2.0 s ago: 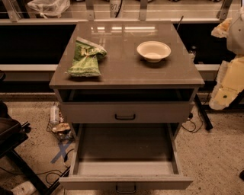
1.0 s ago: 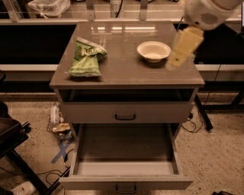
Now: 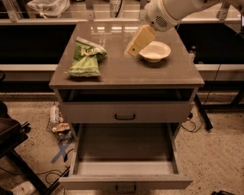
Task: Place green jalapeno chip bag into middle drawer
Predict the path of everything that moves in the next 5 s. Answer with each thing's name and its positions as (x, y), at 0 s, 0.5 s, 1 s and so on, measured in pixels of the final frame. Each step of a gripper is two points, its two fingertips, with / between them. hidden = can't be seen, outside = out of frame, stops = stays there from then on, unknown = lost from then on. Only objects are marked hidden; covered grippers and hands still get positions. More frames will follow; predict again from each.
robot gripper with yellow fingers: (128, 55)/(146, 8) (119, 56)/(136, 12) (111, 56)/(126, 15) (102, 59)/(116, 20) (93, 64)/(105, 29) (84, 72)/(94, 40) (82, 75)/(91, 48) (82, 72)/(88, 54) (82, 70)/(86, 59) stops

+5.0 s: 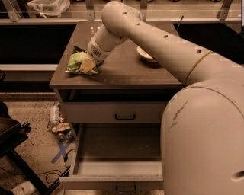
green jalapeno chip bag: (83, 62) (87, 58) (96, 46) (108, 43) (124, 60) (134, 77) (136, 90) (136, 102) (135, 126) (139, 141) (138, 146)
robot gripper with yellow fingers: (82, 70)/(86, 59) (86, 66)/(90, 55) (95, 56)/(99, 45) (108, 54)/(112, 43) (123, 70)/(127, 59) (132, 87)/(136, 77) (133, 100)/(138, 90) (134, 111)/(138, 102) (133, 135)/(137, 125) (137, 150)/(141, 140) (136, 155)/(140, 146)

